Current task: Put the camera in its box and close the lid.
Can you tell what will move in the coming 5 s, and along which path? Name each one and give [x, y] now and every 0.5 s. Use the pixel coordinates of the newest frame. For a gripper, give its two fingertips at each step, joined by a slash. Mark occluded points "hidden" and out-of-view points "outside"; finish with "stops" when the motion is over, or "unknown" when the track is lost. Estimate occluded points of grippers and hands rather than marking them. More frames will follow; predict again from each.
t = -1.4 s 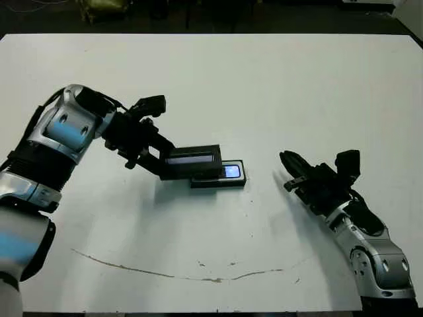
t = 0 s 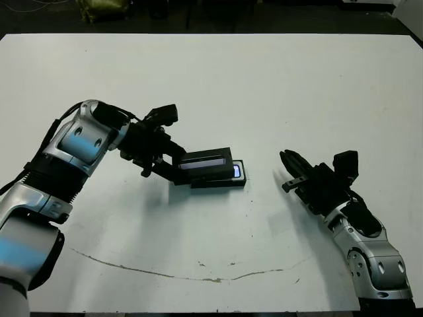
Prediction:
black box lid: [205, 166] [216, 166] [217, 170] [218, 170] [221, 170] [222, 170] [220, 171] stops
left gripper: [189, 182]/[192, 160] [198, 183]/[202, 160] [202, 188]/[206, 165] [205, 188]/[207, 164] [208, 188]/[210, 164] [209, 188]/[211, 164] [213, 193]/[215, 160] [216, 194]/[219, 155] [219, 179]/[220, 141] [220, 167]/[224, 131] [165, 128]/[154, 115]
right gripper: [280, 153]/[285, 150] [280, 152]/[286, 149] [278, 153]/[284, 150] [279, 152]/[284, 149] [278, 153]/[283, 151] [277, 154]/[282, 152] [277, 155]/[283, 152] [280, 152]/[285, 150] [293, 142]/[298, 139] [309, 129]/[314, 127] [273, 130]/[279, 126]

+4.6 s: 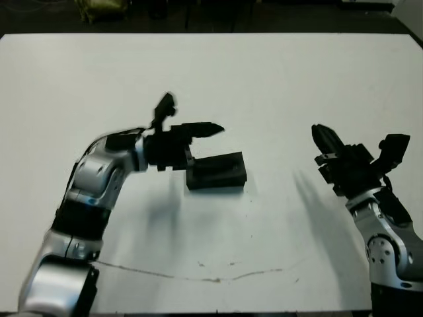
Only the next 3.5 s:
left gripper: [219, 165]/[225, 129] [151, 118]/[137, 112] [126, 116]/[122, 114] [129, 118]/[126, 116] [131, 119]/[128, 116] [132, 119]/[128, 117] [131, 123]/[127, 121] [122, 127]/[119, 125]
right gripper: [312, 126]/[318, 124] [264, 131]/[270, 127] [229, 149]/[233, 144] [228, 155]/[231, 150] [229, 166]/[233, 161] [242, 182]/[245, 177] [255, 178]/[258, 174] [288, 159]/[293, 155]

